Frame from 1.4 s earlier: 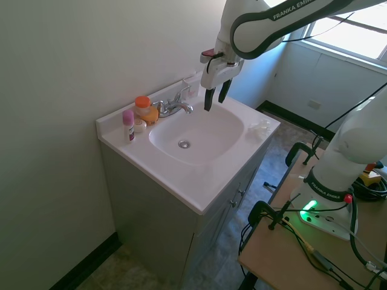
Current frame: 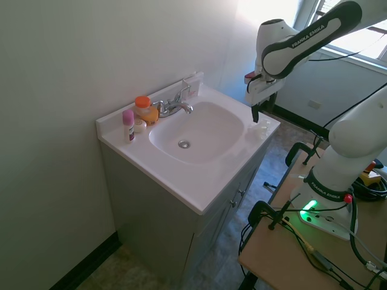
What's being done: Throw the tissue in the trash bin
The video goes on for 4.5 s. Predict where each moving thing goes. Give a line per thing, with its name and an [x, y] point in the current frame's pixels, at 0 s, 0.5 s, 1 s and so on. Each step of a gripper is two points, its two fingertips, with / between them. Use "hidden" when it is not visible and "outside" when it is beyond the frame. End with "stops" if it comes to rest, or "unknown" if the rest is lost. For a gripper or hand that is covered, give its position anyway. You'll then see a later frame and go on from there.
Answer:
crumpled white tissue: [260, 129] [260, 129] [260, 129] [258, 122] [256, 112] [258, 84] [252, 88] [247, 97] [247, 97] hidden
gripper: [269, 111]/[256, 120] [267, 122]/[255, 130] [265, 125]/[254, 132] [261, 126]/[254, 130] [257, 120]/[255, 121] [260, 81]/[260, 81] [258, 85]/[258, 85] [247, 98]/[247, 98] [249, 97]/[246, 96] [257, 91]/[248, 90]

